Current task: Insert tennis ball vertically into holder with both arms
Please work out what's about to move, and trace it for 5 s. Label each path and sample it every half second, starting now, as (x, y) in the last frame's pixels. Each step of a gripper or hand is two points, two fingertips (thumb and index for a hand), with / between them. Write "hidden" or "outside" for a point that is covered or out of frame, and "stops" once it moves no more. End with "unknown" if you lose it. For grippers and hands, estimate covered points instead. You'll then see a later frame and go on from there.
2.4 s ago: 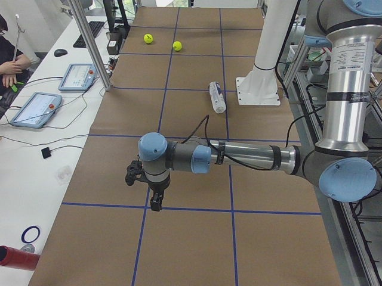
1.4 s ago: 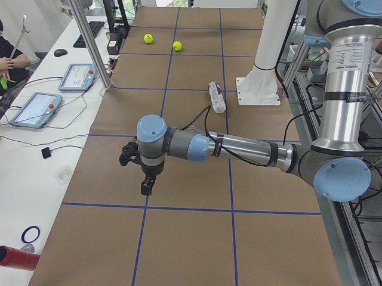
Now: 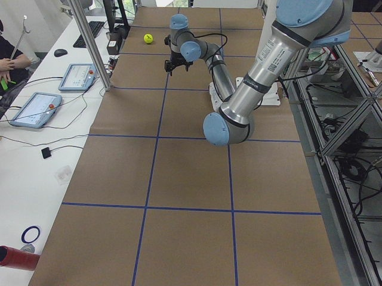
robot's left gripper: (171, 77)/(186, 73) (189, 74)/(203, 72) (198, 76)/(211, 74) (202, 79)/(215, 78) (203, 82)/(216, 81) (205, 83)/(218, 82) (208, 86)/(221, 84) (208, 88)/(221, 86) stops

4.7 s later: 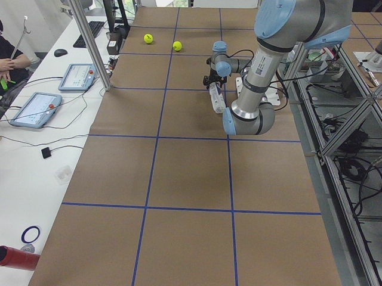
clear tennis ball can: (217, 97) (217, 97) (207, 83) (195, 66) (183, 50) (177, 59) (172, 68) (167, 76) (168, 78) (169, 80) (170, 83)
hand on the left: (10, 60)/(14, 64) (10, 60)/(14, 64) (10, 60)/(14, 64) (10, 60)/(14, 64) (10, 60)/(14, 64) (11, 61)/(15, 65) (11, 62)/(16, 66) (12, 64)/(18, 68) (16, 66)/(21, 71) (18, 67)/(23, 72) (18, 68)/(24, 73)
hand on the right: (10, 80)/(5, 83) (10, 80)/(5, 83) (10, 80)/(5, 83) (10, 80)/(5, 83) (10, 80)/(5, 83) (10, 81)/(6, 84) (11, 82)/(7, 84) (12, 83)/(7, 85) (14, 85)/(10, 88) stops
robot's left gripper: (208, 89)/(220, 88) (208, 89)/(220, 87) (206, 77)/(217, 75) (191, 51)/(202, 50) (171, 32)/(181, 28) (160, 35)/(170, 29) (158, 56)/(168, 50) (158, 65)/(168, 59) (160, 67)/(169, 61) (161, 69)/(170, 62) (162, 74)/(171, 67)

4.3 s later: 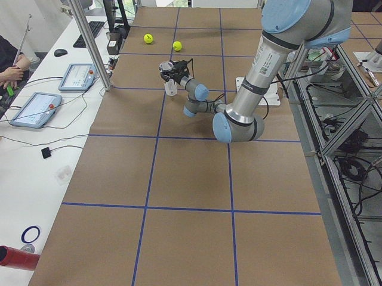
clear tennis ball can: (169, 79) (170, 82) (170, 84) (171, 86) stops
robot's left gripper: (160, 68)/(170, 62) (161, 71)/(171, 64) (162, 75)/(171, 68) (162, 76)/(173, 68) (163, 71)/(174, 63) (163, 64)/(176, 56) (169, 74)/(182, 66) (175, 93)/(188, 84) (174, 101)/(187, 92) stops
robot's right gripper: (189, 6)/(189, 2) (189, 6)/(189, 2) (189, 6)/(189, 2) (189, 6)/(189, 2) (189, 6)/(189, 2) (189, 6)/(189, 1) (188, 5)/(187, 0) (187, 9)/(187, 5) (184, 24)/(184, 19) (179, 38)/(179, 32) (177, 46)/(177, 40)

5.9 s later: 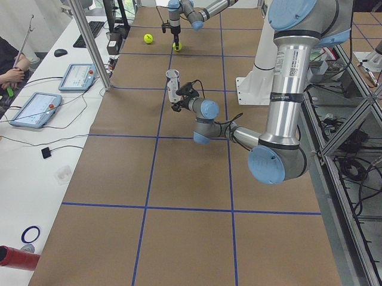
yellow tennis ball: (177, 46) (174, 44) (170, 41) (167, 40) (167, 40) stops
robot's left gripper: (173, 103)/(185, 94) (173, 103)/(185, 94) (172, 102)/(184, 93) (172, 101)/(183, 92) (175, 101)/(186, 92) (176, 100)/(186, 92) (174, 99)/(185, 91) (172, 97)/(183, 90) (171, 95)/(182, 88) (170, 93)/(180, 87) (168, 93)/(179, 86)
robot's right gripper: (178, 50)/(177, 44) (176, 49)/(176, 45) (170, 45)/(170, 41) (166, 43)/(167, 40) stops

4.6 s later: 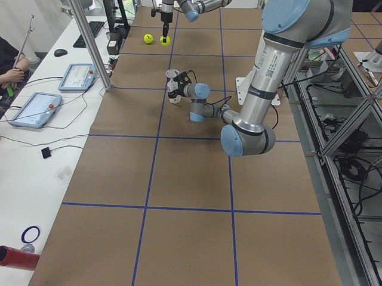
yellow tennis ball: (165, 41) (166, 43) (167, 46) (169, 50) (171, 53) (171, 58) (170, 63) (170, 68) (170, 69) (170, 69) (171, 71)
hand on the right: (16, 87)/(11, 89) (16, 87)/(11, 89) (16, 87)/(11, 89) (16, 87)/(11, 89) (16, 87)/(11, 89) (12, 86)/(9, 89) (7, 84)/(7, 88) (2, 83)/(4, 87) stops
robot's right gripper: (165, 44)/(165, 41) (164, 44)/(165, 42) (165, 48)/(167, 47) (168, 52)/(170, 50) (170, 54)/(172, 53) (168, 59)/(170, 58) (165, 65)/(167, 64) (167, 71)/(169, 69) stops

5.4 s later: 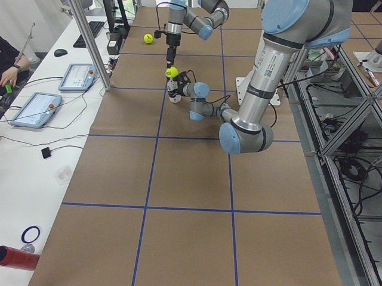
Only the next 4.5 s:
yellow tennis ball: (172, 73) (172, 74) (172, 74) (172, 77) (173, 83) (173, 86) stops
hand on the left: outside outside outside outside (5, 51)/(10, 56) (10, 58)/(15, 62) (17, 67)/(23, 71) (19, 68)/(25, 72) stops
robot's right gripper: (168, 70)/(171, 67) (168, 68)/(171, 66) (169, 69)/(169, 68) (170, 71)/(170, 71) (168, 68)/(168, 68) (153, 50)/(155, 49) (145, 27)/(147, 24) (148, 23)/(147, 18) (151, 30)/(149, 25) (152, 35)/(150, 29)

